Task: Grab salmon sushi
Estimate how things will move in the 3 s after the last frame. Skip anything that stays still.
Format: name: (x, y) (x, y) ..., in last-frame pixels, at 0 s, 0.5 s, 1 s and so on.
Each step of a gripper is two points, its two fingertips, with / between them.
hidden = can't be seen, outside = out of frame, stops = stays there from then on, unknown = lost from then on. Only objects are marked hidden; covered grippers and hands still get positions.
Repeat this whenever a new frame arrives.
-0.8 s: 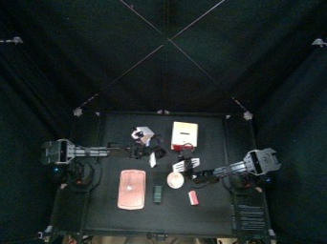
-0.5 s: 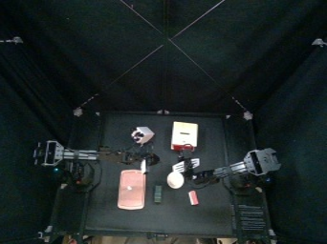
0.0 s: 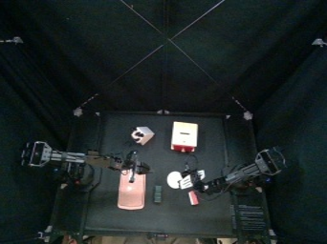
robot's right gripper: (182, 175)/(183, 174) (191, 178)/(191, 178) (196, 175)/(197, 175) (190, 186)/(198, 183) (188, 196)/(197, 192) stops

